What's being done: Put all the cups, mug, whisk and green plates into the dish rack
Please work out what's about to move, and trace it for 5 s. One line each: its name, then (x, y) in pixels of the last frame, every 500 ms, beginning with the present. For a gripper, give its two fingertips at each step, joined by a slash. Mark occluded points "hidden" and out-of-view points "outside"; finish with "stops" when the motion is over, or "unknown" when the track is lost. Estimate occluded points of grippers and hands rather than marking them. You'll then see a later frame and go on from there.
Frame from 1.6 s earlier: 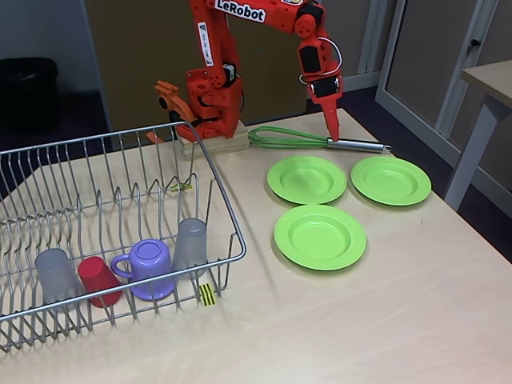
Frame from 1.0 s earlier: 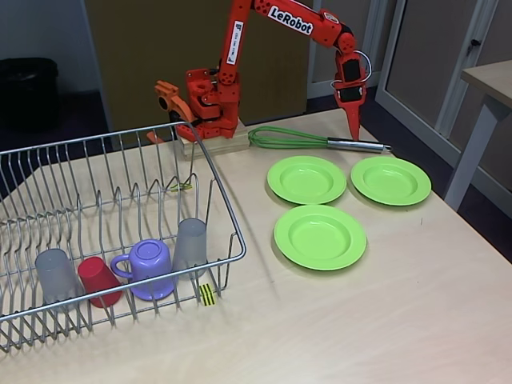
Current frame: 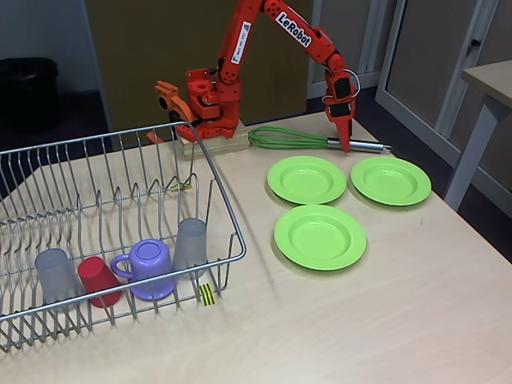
green whisk with metal handle: (317, 141) (319, 137) (329, 128) (340, 124) (303, 135) (200, 130) (141, 146) (111, 177) (82, 208) (79, 230) (90, 255)
translucent grey cup: (59, 280) (59, 280) (59, 280) (59, 280) (59, 280) (59, 280) (59, 280) (59, 280) (59, 280) (59, 281) (62, 291)
gripper: (350, 136)/(348, 150) (352, 141)/(352, 146) (364, 129)/(364, 132) (381, 125)/(383, 127) (345, 140)/(349, 141) (248, 138)/(250, 140) (169, 163)/(169, 164) (131, 193)/(131, 196) (135, 216)/(136, 220) (134, 229)/(135, 233) (138, 232)/(140, 243)

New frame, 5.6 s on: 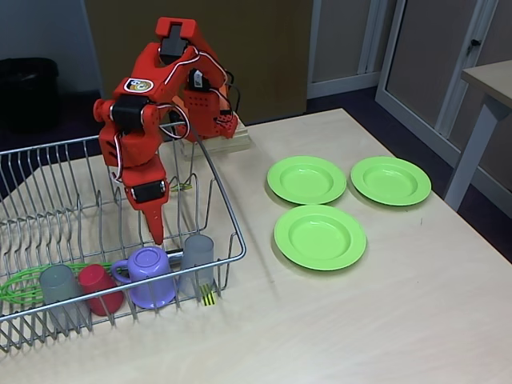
green plate: (320, 237) (320, 237) (320, 237) (320, 237) (320, 237) (320, 237) (321, 238) (334, 247) (346, 232) (356, 205) (316, 170)
gripper: (149, 228)/(153, 241) (189, 188)/(195, 195) (280, 183)/(288, 196) (289, 200)/(298, 216) (275, 203)/(292, 219) (282, 210)/(306, 226) (279, 222)/(299, 235) (289, 230)/(293, 233) (326, 205)/(327, 206) (343, 174)/(343, 174) (311, 133)/(311, 133)

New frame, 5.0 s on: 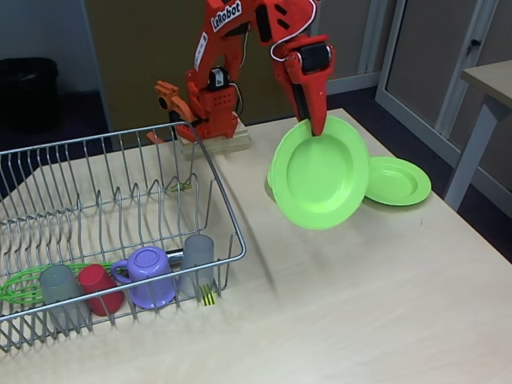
green plate: (320, 173) (223, 151) (119, 160) (93, 187) (91, 201) (91, 204) stops
gripper: (313, 136)/(313, 136) (212, 112)/(212, 112) (118, 127)/(118, 127) (98, 153)/(98, 153) (101, 173)/(101, 173) (111, 175)/(96, 185) (111, 166)/(96, 174) (214, 162)/(213, 165) (318, 166)/(318, 166) (332, 170)/(335, 171) (338, 174)/(338, 174)

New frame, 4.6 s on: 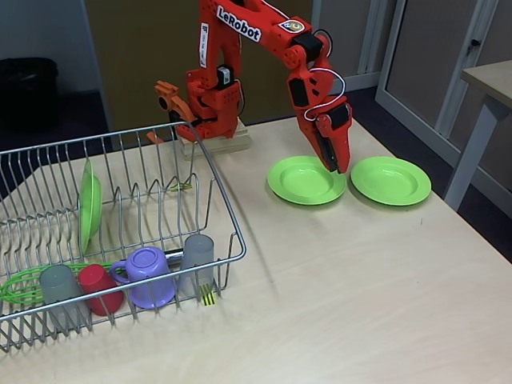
green plate: (306, 180) (306, 180) (306, 180) (307, 180) (307, 181) (307, 182) (308, 182) (311, 177) (304, 160) (298, 142) (281, 132)
gripper: (335, 172)/(338, 172) (336, 175)/(336, 175) (322, 180)/(319, 197) (312, 191)/(308, 208) (304, 204)/(301, 215) (307, 204)/(307, 208) (318, 179)/(318, 180) (324, 167)/(324, 167) (325, 157)/(325, 157) (321, 128)/(321, 128) (274, 89)/(274, 89)

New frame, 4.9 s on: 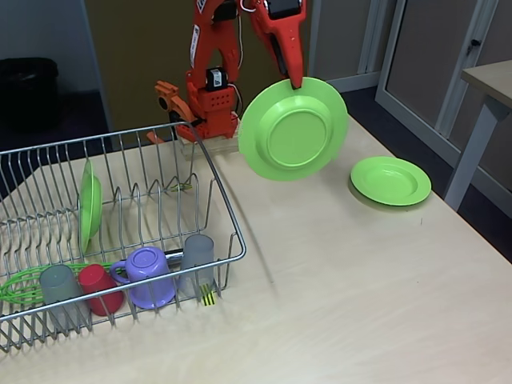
green plate: (293, 129) (232, 144) (171, 160) (130, 176) (126, 190) (124, 202) (118, 202) (112, 202) (114, 204) (118, 206) (119, 207)
gripper: (296, 93)/(296, 93) (166, 107)/(166, 107) (122, 136)/(122, 136) (123, 139)/(123, 139) (119, 154)/(119, 154) (127, 166)/(127, 166) (112, 167)/(112, 167) (118, 177)/(108, 175) (136, 161)/(125, 158) (181, 152)/(175, 149) (301, 158)/(303, 164)

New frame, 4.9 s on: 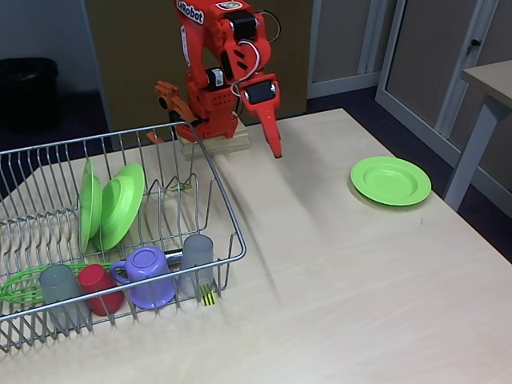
green plate: (390, 181) (390, 181) (390, 181) (390, 181) (390, 181) (390, 182) (390, 182) (391, 182) (393, 183) (375, 183) (359, 177)
gripper: (283, 158)/(284, 162) (365, 162)/(365, 179) (390, 171)/(378, 196) (387, 181)/(372, 206) (386, 189)/(371, 211) (384, 192)/(373, 208) (378, 198)/(368, 215) (363, 213)/(358, 228) (359, 214)/(355, 224) (360, 200)/(358, 203) (355, 180)/(355, 181)

